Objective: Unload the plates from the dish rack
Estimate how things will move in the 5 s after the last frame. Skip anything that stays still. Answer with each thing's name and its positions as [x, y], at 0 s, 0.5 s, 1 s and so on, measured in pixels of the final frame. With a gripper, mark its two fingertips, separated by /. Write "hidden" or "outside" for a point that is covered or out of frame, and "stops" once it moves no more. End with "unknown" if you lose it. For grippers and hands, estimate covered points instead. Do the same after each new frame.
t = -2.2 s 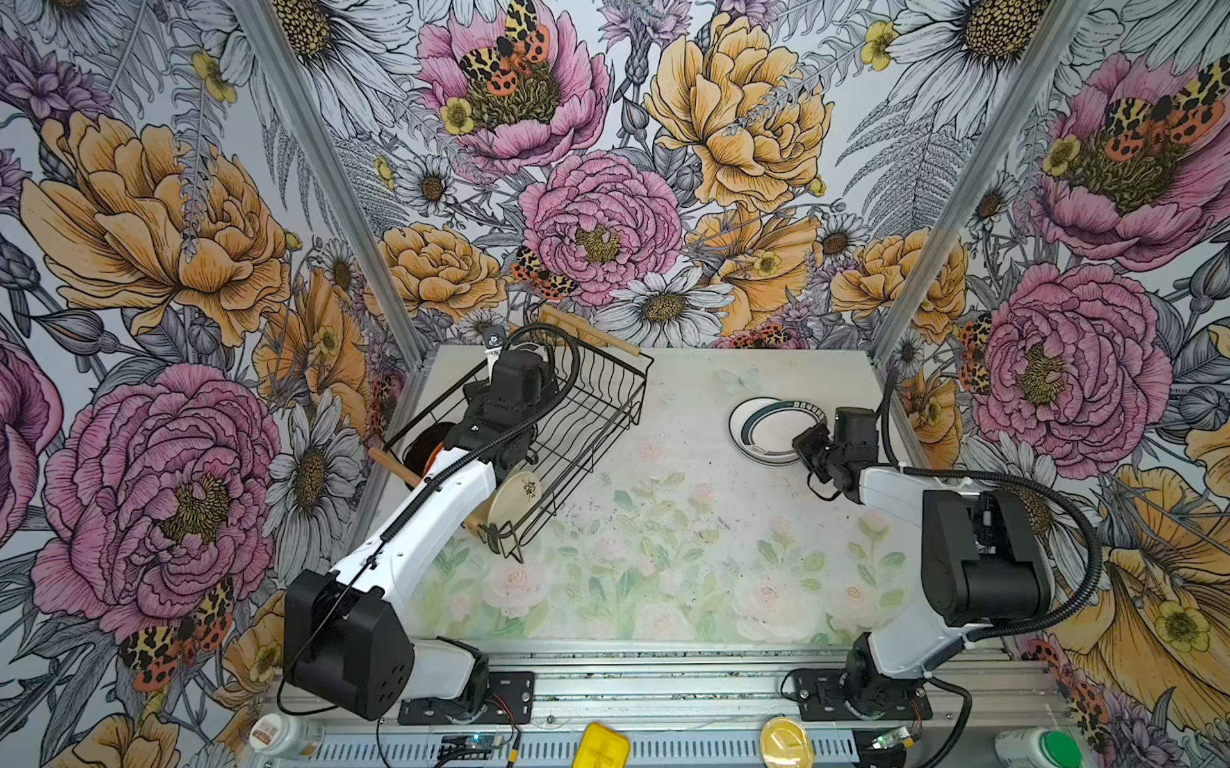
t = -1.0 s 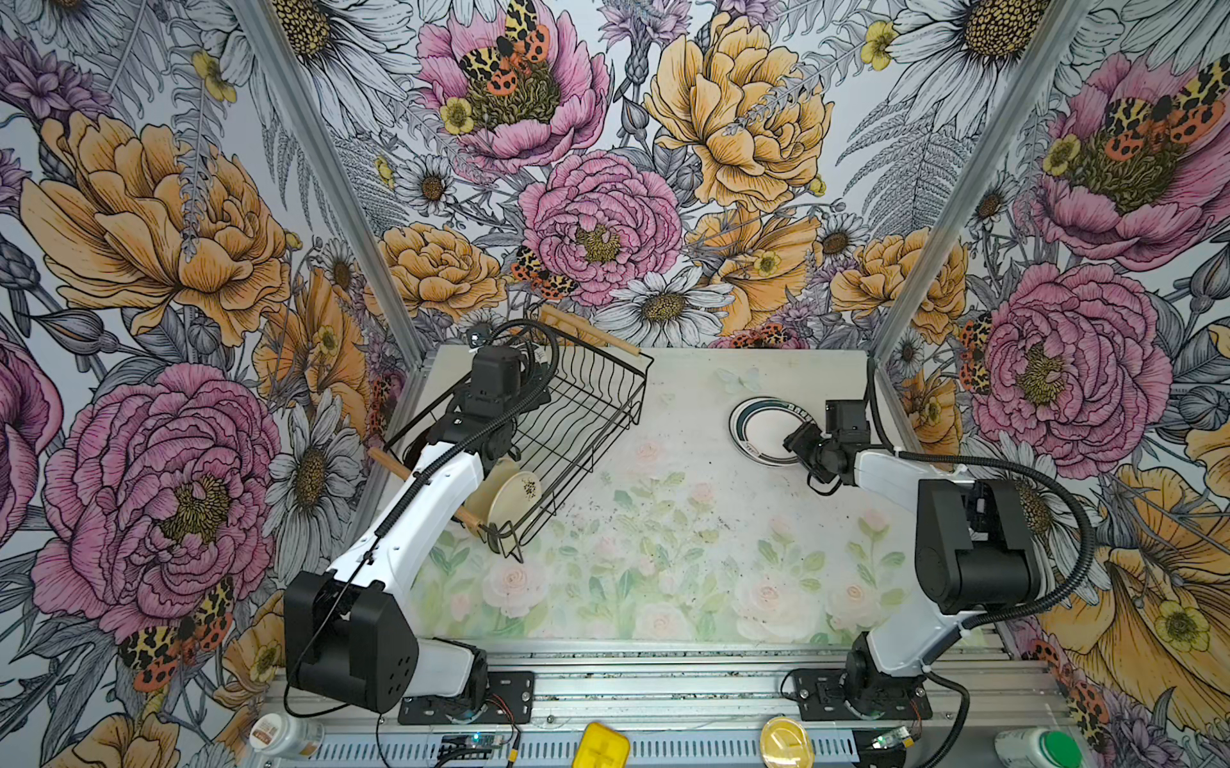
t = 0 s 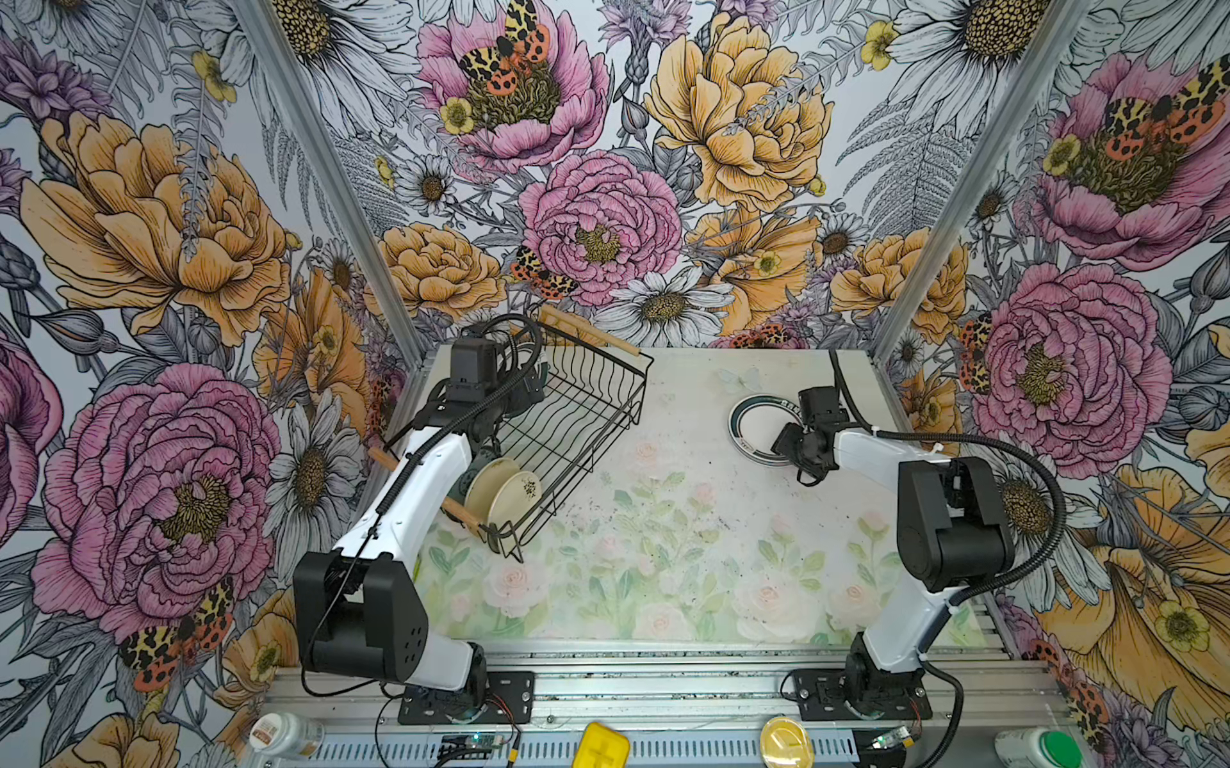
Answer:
white plate with green rim: [517, 382] [517, 382] [517, 382] [517, 382] [517, 382] [517, 381] [515, 379] [510, 376] [504, 371] [515, 319] [598, 351]
robot's left gripper: [488, 390]/[535, 376] [480, 381]/[528, 373] [490, 375]/[534, 374] [487, 374]/[530, 376] [493, 377]/[523, 379] [496, 377]/[514, 379] [499, 378]/[506, 379] [499, 379]/[504, 380] [494, 378]/[498, 379] [507, 336]/[512, 336] [590, 369]/[593, 366]
robot's right gripper: [781, 446]/[808, 463] [783, 436]/[816, 456] [789, 430]/[825, 453] [794, 433]/[830, 457] [795, 434]/[829, 457] [797, 434]/[831, 457] [799, 432]/[833, 455] [799, 432]/[831, 455] [798, 429]/[831, 452] [799, 418]/[833, 439] [777, 407]/[804, 422]

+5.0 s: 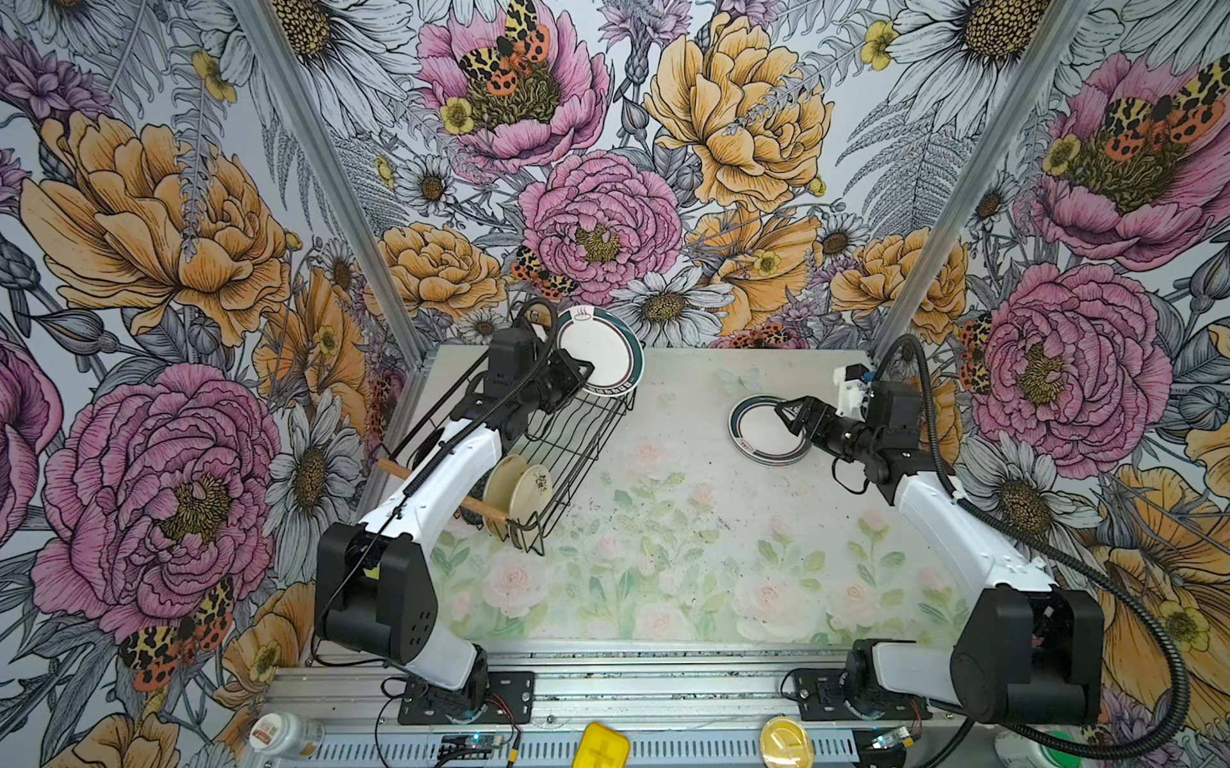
white plate with green rim: [598, 351] [653, 376] [676, 387] [693, 393] [708, 388] [767, 367] [810, 371] [813, 414] [800, 434] [792, 430] [783, 434]
robot's left gripper: [590, 369]/[593, 366] [648, 396]/[649, 392] [669, 411]/[670, 407] [688, 415]/[690, 411] [688, 417]/[695, 406] [677, 410]/[689, 391] [590, 400]/[616, 387] [503, 431]/[550, 411] [481, 434]/[531, 412] stops
robot's right gripper: [777, 407]/[804, 422] [741, 409]/[756, 425] [712, 405]/[720, 421] [707, 397]/[709, 404] [710, 396]/[711, 398] [752, 379]/[753, 381] [841, 368]/[844, 370] [825, 424]/[828, 427] [814, 440]/[816, 443] [805, 430]/[808, 435] [798, 438]/[810, 453]

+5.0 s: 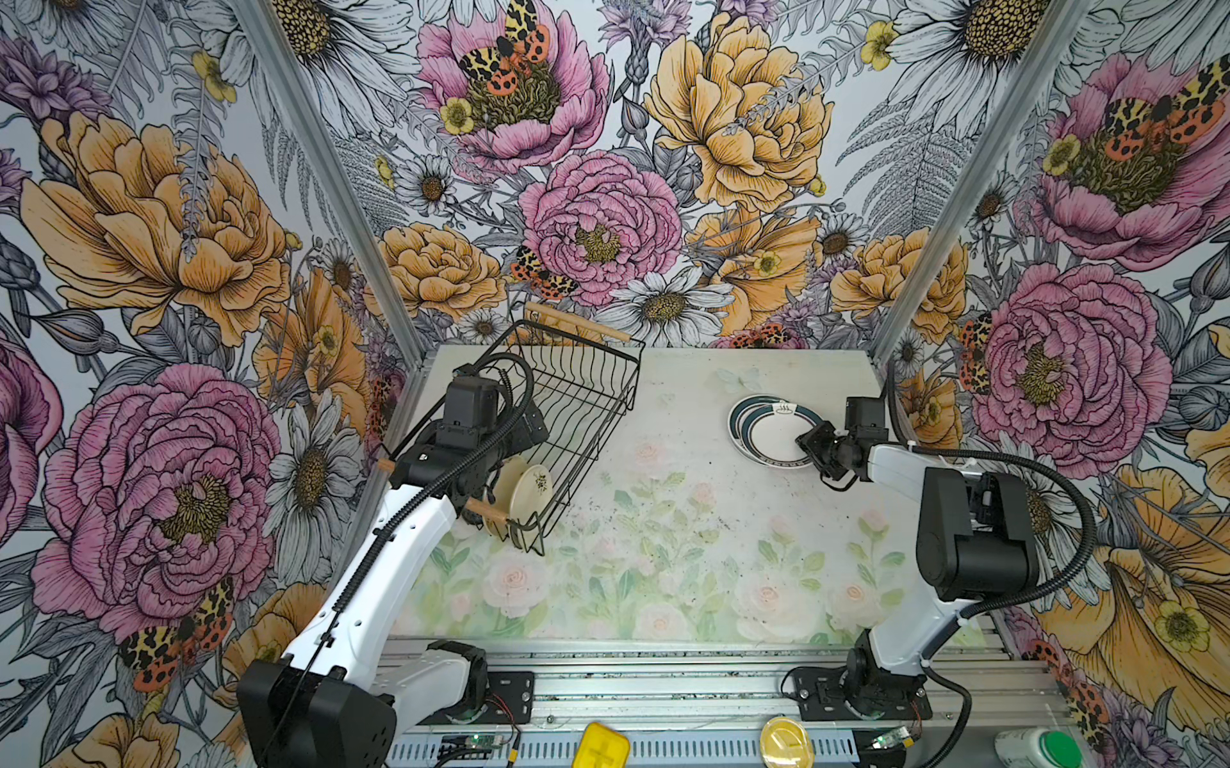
robot's left gripper: [491, 435]/[539, 415] [495, 438]/[543, 418] [498, 438]/[546, 418] [500, 438]/[547, 419] [500, 438]/[548, 419] [500, 438]/[547, 419] [489, 438]/[539, 421] [495, 452]/[548, 441] [509, 472]/[539, 469] [511, 486]/[535, 487] [513, 491]/[526, 492]
robot's right gripper: [798, 439]/[810, 454] [794, 439]/[810, 455] [784, 438]/[808, 455] [777, 430]/[808, 451] [773, 430]/[809, 447] [772, 429]/[812, 444] [781, 415]/[826, 431] [790, 412]/[837, 429] [791, 428]/[839, 444] stops

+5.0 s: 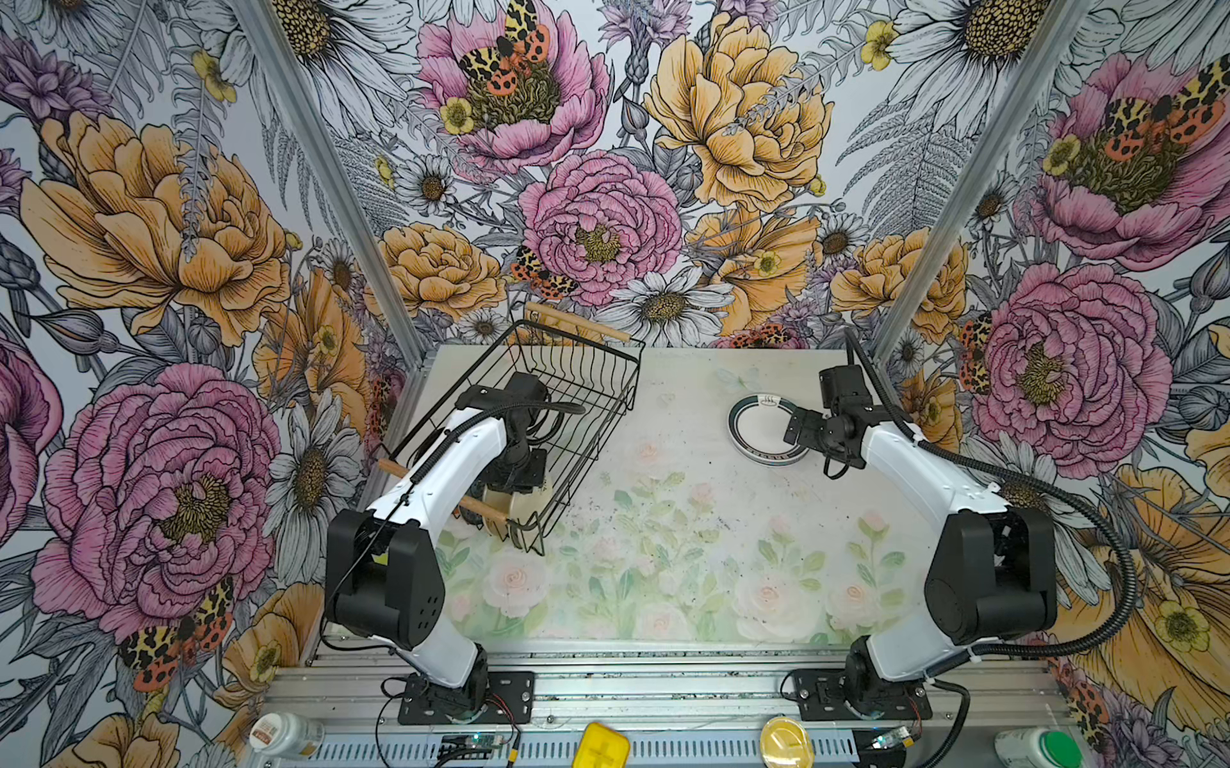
cream plate with dark patch: [530, 495] [532, 495] [536, 495] [529, 456] [523, 417] [584, 394] [639, 373] [671, 377] [691, 380] [696, 375] [696, 371]
robot's left gripper: [513, 491]/[526, 492] [515, 488]/[522, 489] [517, 488]/[520, 488] [518, 476]/[521, 476] [497, 408]/[501, 408] [555, 397]/[558, 395] [619, 395]/[621, 393] [659, 409]/[660, 406] [674, 403]/[675, 400] [682, 397]/[683, 395] [687, 401]/[691, 390]
robot's right gripper: [795, 433]/[843, 450] [800, 433]/[848, 451] [800, 432]/[847, 451] [798, 432]/[845, 451] [800, 430]/[847, 449] [803, 428]/[850, 449] [761, 417]/[790, 440] [718, 401]/[734, 417] [702, 393]/[713, 405] [704, 393]/[710, 399] [710, 389]/[712, 393]

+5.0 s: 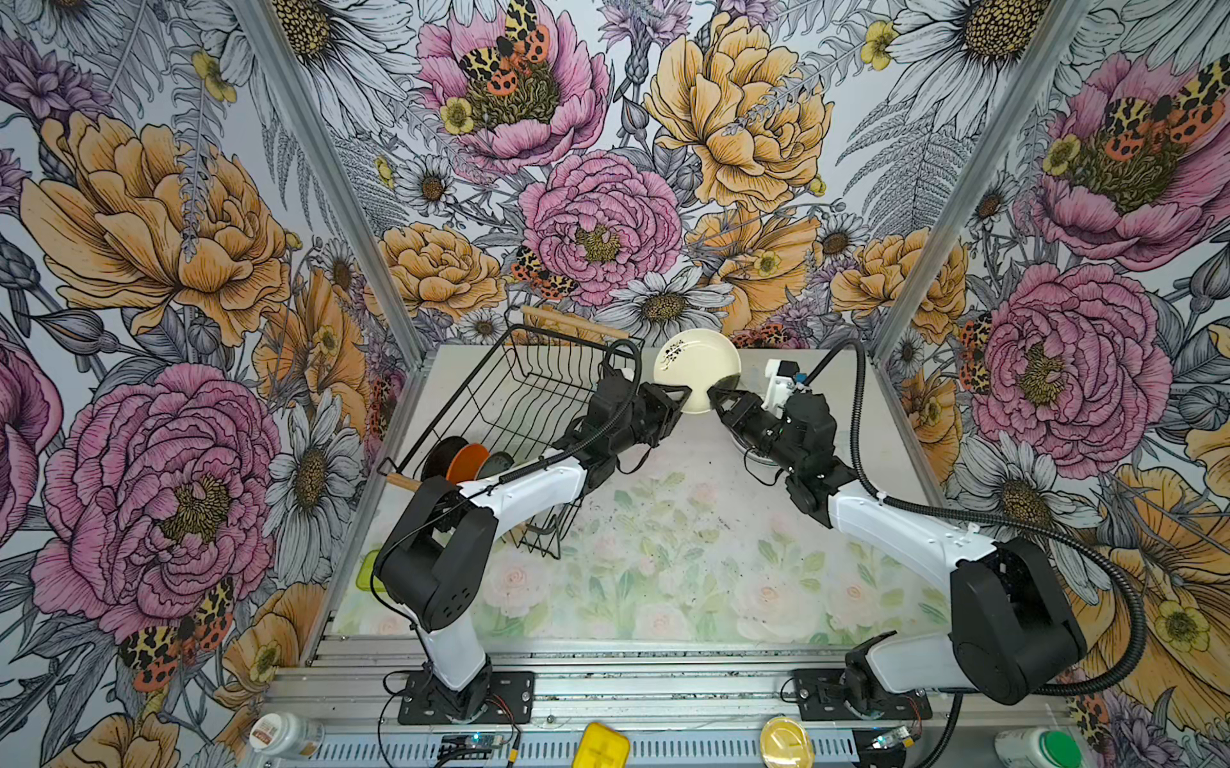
cream plate with dark patch: [696, 371] [728, 349] [761, 344] [775, 445] [746, 495] [740, 515] stops
robot's left gripper: [687, 401]/[691, 390] [678, 401]/[689, 382] [591, 400]/[634, 380] [501, 409]/[556, 399] [472, 412]/[531, 403] [476, 428]/[530, 414] [482, 431]/[534, 416] [483, 438]/[535, 423] [483, 453]/[535, 438] [494, 469]/[545, 460] [503, 474]/[538, 474]
robot's right gripper: [710, 389]/[712, 393] [745, 369]/[747, 370] [788, 356]/[791, 355] [795, 458]/[798, 459] [769, 509]/[771, 511] [763, 526]/[765, 528] [752, 525]/[762, 532] [748, 527]/[766, 539] [744, 509]/[780, 535] [764, 496]/[805, 522] [774, 489]/[816, 515]

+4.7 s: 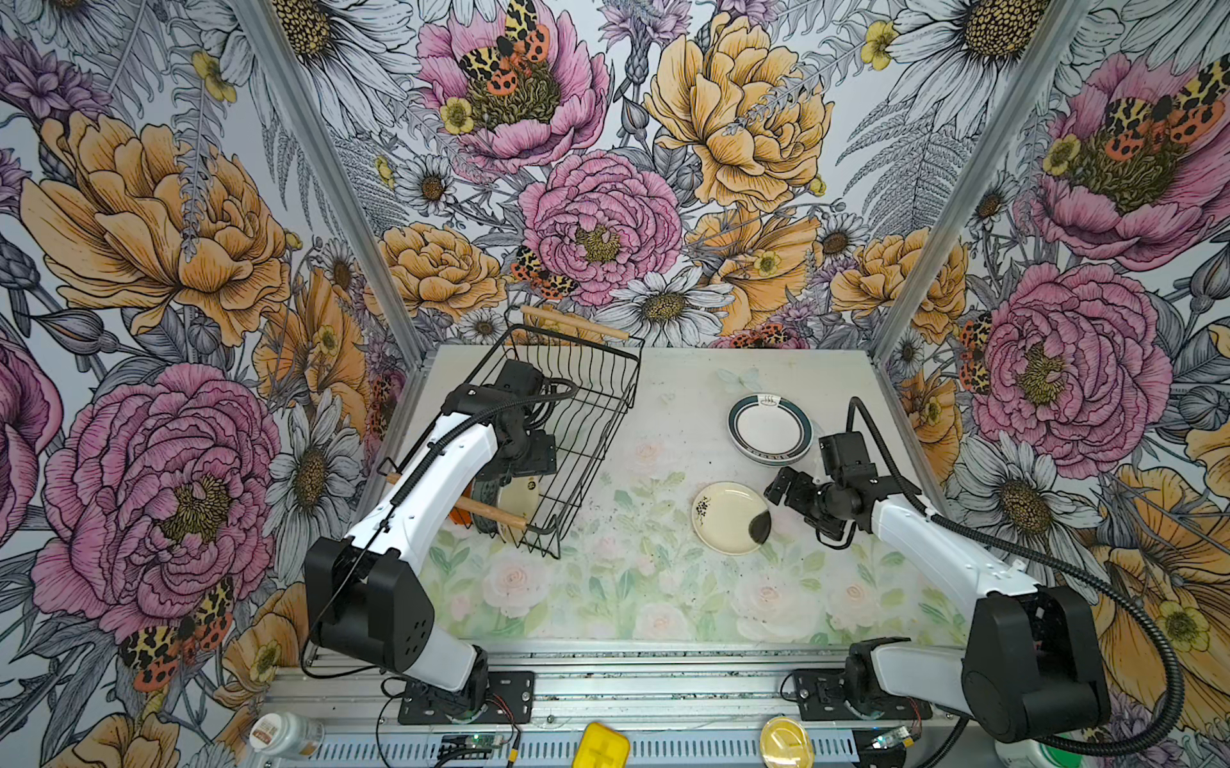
beige plate with small motifs: [517, 499] [517, 499] [517, 499] [517, 499] [519, 499] [521, 494] [552, 447] [597, 395] [623, 379] stops
robot's left gripper: [501, 473]/[546, 468] [499, 476]/[533, 476] [500, 481]/[524, 482] [502, 491]/[516, 491] [501, 490]/[508, 490] [501, 480]/[504, 480] [505, 422]/[509, 421] [576, 404]/[580, 403] [610, 395]/[612, 393] stops
robot's right gripper: [767, 493]/[809, 518] [778, 485]/[820, 511] [780, 478]/[822, 503] [780, 478]/[823, 503] [781, 478]/[823, 503] [781, 476]/[823, 501] [776, 442]/[818, 463] [745, 386]/[772, 406] [694, 390]/[707, 407] [663, 390]/[670, 402] [652, 380]/[655, 387]

